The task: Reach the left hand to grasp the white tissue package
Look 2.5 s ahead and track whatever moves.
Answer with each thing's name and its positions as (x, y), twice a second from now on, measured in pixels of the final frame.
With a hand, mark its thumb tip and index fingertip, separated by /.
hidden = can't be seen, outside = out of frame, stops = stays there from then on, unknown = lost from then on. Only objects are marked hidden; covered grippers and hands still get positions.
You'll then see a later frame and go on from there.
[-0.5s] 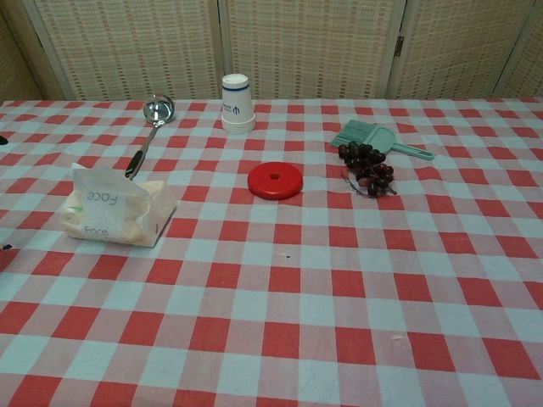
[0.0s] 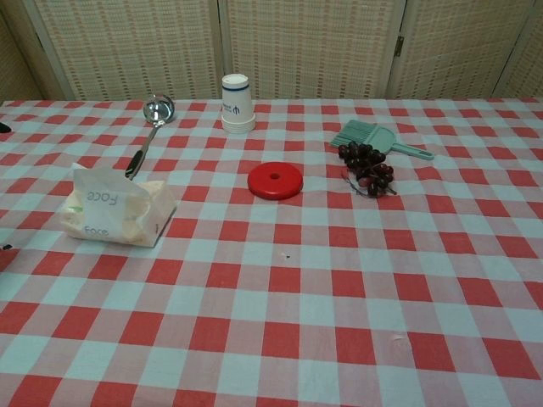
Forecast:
white tissue sheet: (107, 181) (107, 181) (107, 181) (109, 176) (102, 170) (110, 124)
left robot hand: (0, 201)/(10, 131) (25, 187)/(65, 120) (64, 185)/(86, 153) (103, 189)/(113, 159) (89, 166)/(87, 139) (99, 87)/(95, 53)

